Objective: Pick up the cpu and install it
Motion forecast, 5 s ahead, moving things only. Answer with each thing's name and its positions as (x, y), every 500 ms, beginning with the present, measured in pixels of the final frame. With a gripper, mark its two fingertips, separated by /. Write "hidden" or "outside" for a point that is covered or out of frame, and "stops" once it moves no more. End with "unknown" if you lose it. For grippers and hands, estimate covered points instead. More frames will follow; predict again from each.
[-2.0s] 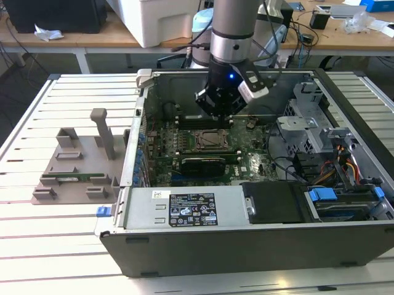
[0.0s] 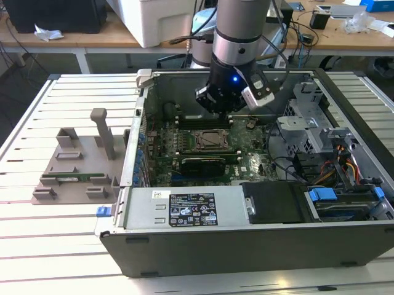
metal CPU socket load plate: (211, 140) (211, 140) (211, 140) (211, 140) (212, 142) (212, 145) (212, 148) stops
gripper: (220, 120)/(220, 120) (220, 125)/(219, 125) (217, 133)/(217, 133) (212, 140)/(211, 140) (202, 146)/(202, 146) (197, 150)/(197, 150) (194, 150)/(194, 150) (194, 148)/(194, 148) (194, 148)/(194, 148) (196, 143)/(195, 143) (204, 141)/(203, 141)

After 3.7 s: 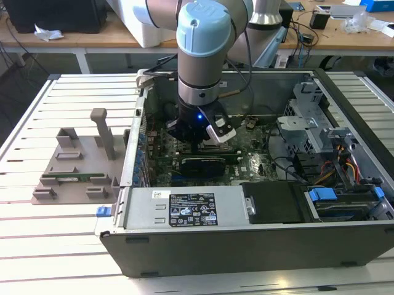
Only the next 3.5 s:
gripper: (194, 148)/(194, 148) (194, 146)/(194, 146) (198, 142)/(198, 142) (208, 140)/(208, 140) (214, 138)/(213, 138) (214, 134)/(214, 134) (215, 120)/(215, 120) (215, 117)/(215, 117)

